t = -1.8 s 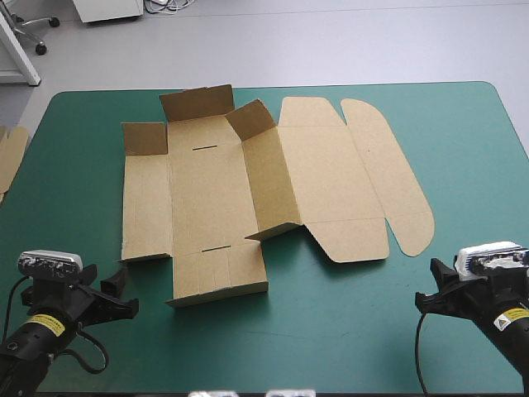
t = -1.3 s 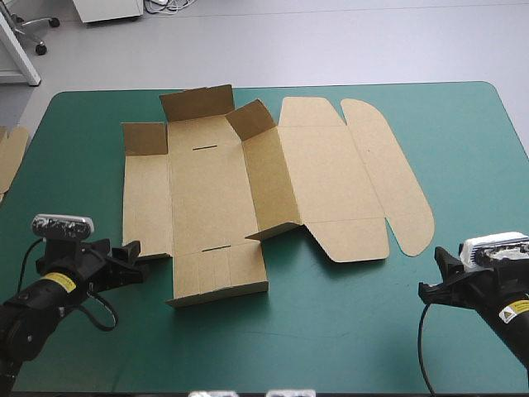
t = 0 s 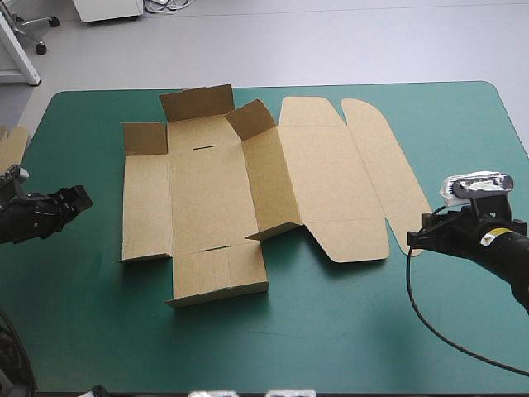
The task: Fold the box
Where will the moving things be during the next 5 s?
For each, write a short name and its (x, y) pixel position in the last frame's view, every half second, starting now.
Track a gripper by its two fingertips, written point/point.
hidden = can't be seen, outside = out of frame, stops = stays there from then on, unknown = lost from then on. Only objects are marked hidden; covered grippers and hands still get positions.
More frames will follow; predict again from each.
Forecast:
brown cardboard box: (269, 190) (269, 190) (269, 190) (270, 190) (271, 190) (281, 217) (284, 244) (269, 245) (263, 250) (270, 260) (269, 264)
left gripper: (83, 189)/(91, 203) (114, 195)/(116, 208) (144, 202)/(141, 213) (156, 208)/(153, 215) (156, 209)/(153, 213) (170, 196)/(166, 200) (190, 176)/(187, 178) (208, 154)/(207, 151) (227, 141)/(227, 134) (233, 158)/(233, 152) (233, 170)/(233, 164)
right gripper: (424, 216)/(444, 213) (423, 213)/(442, 210) (421, 210)/(439, 208) (422, 206)/(439, 204) (423, 203)/(440, 202) (423, 204)/(441, 203) (423, 205)/(441, 203) (423, 205)/(441, 203) (424, 201)/(442, 200) (431, 186)/(448, 184) (433, 166)/(448, 164)

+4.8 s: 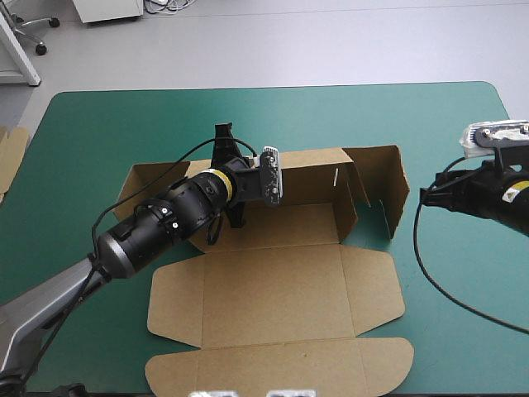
left gripper: (232, 171)/(232, 165) (234, 169)/(234, 161) (237, 166)/(236, 158) (245, 167)/(246, 158) stops
right gripper: (437, 175)/(453, 173) (422, 146)/(435, 144) (408, 117)/(418, 116) (407, 117)/(415, 117) (390, 125)/(396, 125) (377, 145)/(382, 144) (364, 165)/(367, 162) (355, 180)/(357, 176) (351, 190)/(352, 185) (352, 200)/(353, 195) (368, 193)/(372, 185)

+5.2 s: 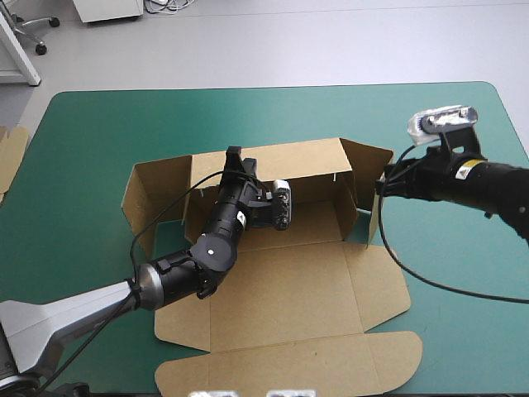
right gripper: (378, 183)/(385, 172) (380, 127)/(388, 121) (378, 133)/(384, 130) (367, 167)/(370, 164) (361, 180)/(364, 176) (356, 198)/(357, 193) (353, 203)/(353, 198) (347, 203)/(347, 198) (336, 203)/(336, 198) (332, 198)/(333, 193) (330, 193)/(330, 187)

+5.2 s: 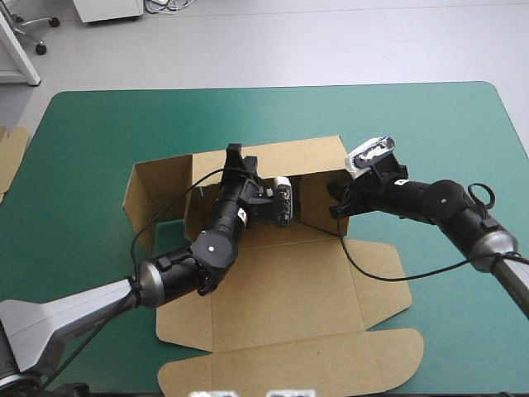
brown cardboard box: (274, 265) (278, 264) (278, 263) (282, 265) (288, 272) (287, 272) (287, 271) (285, 266) (309, 262) (319, 256) (317, 253)
left gripper: (249, 166)/(250, 158) (253, 165)/(255, 156) (253, 164)/(255, 155) (263, 168)/(265, 157) (289, 176)/(291, 159) (271, 139)/(268, 124) (114, 95)/(138, 99) (35, 151)/(76, 158) (51, 195)/(91, 202) (67, 210)/(106, 215) (75, 216)/(111, 219)
right gripper: (328, 191)/(329, 184) (332, 189)/(342, 178) (337, 187)/(348, 175) (339, 182)/(345, 178) (337, 184)/(342, 179) (337, 184)/(343, 179) (339, 183)/(345, 179) (343, 185)/(349, 182) (371, 173)/(376, 170) (379, 159)/(385, 158) (372, 156)/(378, 155)

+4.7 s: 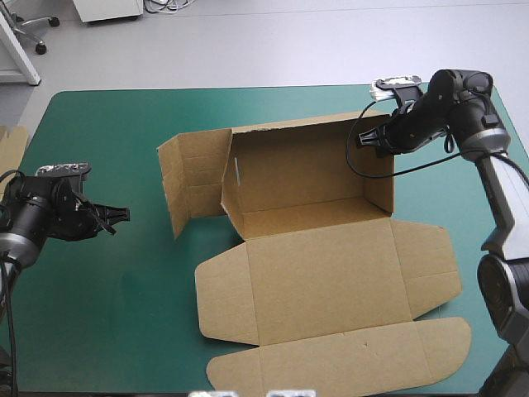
brown cardboard box: (318, 252) (316, 253) (315, 245) (314, 236) (314, 233) (314, 233) (314, 233) (316, 233) (320, 231) (331, 214) (343, 198)
left gripper: (72, 214)/(109, 218) (78, 217)/(113, 220) (76, 218)/(112, 222) (76, 218)/(112, 222) (76, 218)/(112, 222) (76, 220)/(112, 224) (76, 221)/(112, 225) (76, 222)/(112, 226) (78, 220)/(113, 226) (93, 203)/(126, 209) (108, 185)/(138, 192)
right gripper: (376, 155)/(382, 154) (368, 156)/(375, 155) (361, 142)/(377, 141) (368, 131)/(390, 130) (369, 141)/(389, 140) (356, 146)/(378, 143) (346, 149)/(371, 145) (350, 156)/(369, 152) (361, 155)/(367, 153) (384, 134)/(390, 132) (406, 113)/(413, 111)

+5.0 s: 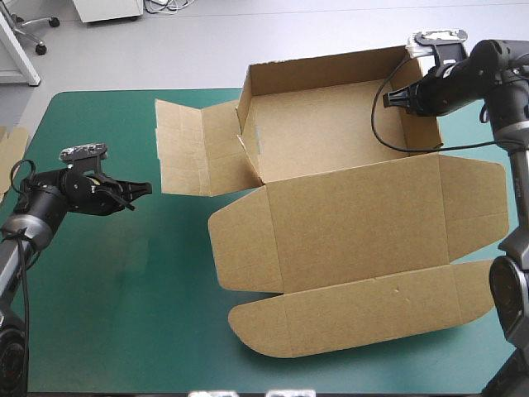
brown cardboard box: (344, 197) (345, 202) (353, 208) (351, 208) (356, 208) (358, 206) (356, 204) (352, 202) (346, 202) (338, 199) (335, 198)
left gripper: (109, 184)/(139, 191) (183, 167)/(191, 174) (217, 155)/(220, 161) (231, 150)/(232, 155) (250, 137)/(250, 143) (260, 124)/(260, 131) (264, 116)/(265, 123) (233, 107)/(231, 117) (187, 96)/(182, 111) (173, 132)/(171, 142) (192, 156)/(192, 161)
right gripper: (407, 112)/(414, 110) (410, 116)/(417, 114) (413, 122)/(420, 121) (408, 121)/(415, 119) (410, 121)/(416, 119) (411, 121)/(417, 119) (411, 120)/(417, 119) (410, 119)/(417, 118) (409, 118)/(416, 117) (405, 116)/(412, 114) (403, 114)/(409, 112)

